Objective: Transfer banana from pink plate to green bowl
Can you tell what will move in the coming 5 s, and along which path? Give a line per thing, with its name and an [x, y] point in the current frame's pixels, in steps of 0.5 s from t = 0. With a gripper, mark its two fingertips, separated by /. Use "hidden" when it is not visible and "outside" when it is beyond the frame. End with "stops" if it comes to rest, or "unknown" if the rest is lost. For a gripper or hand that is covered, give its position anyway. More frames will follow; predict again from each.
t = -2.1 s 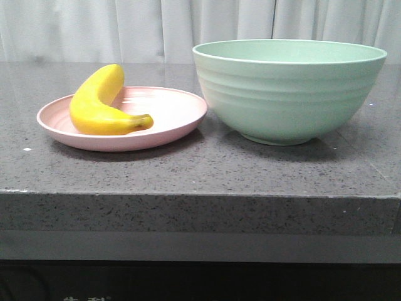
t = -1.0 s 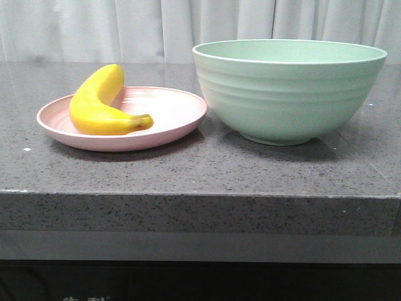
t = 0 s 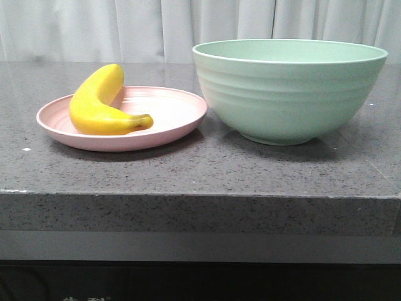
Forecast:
yellow banana: [100, 104] [100, 104] [100, 104] [101, 105] [102, 101] [108, 82] [149, 48] [178, 25] [188, 21] [197, 16] [232, 20]
robot's left gripper: outside outside outside/[52, 48] [58, 106]/[100, 103] [67, 112]/[101, 109] [80, 81]/[101, 79] [134, 4]/outside [170, 14]/[195, 6] [171, 10]/[197, 3] [163, 9]/[200, 1] outside

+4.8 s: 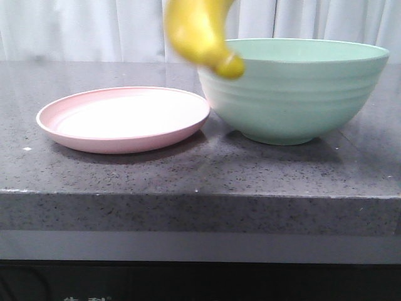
yellow banana: [203, 14] [274, 31] [261, 49] [260, 64] stops
robot's right gripper: outside outside [263, 7]/[283, 14] outside outside outside outside outside stops

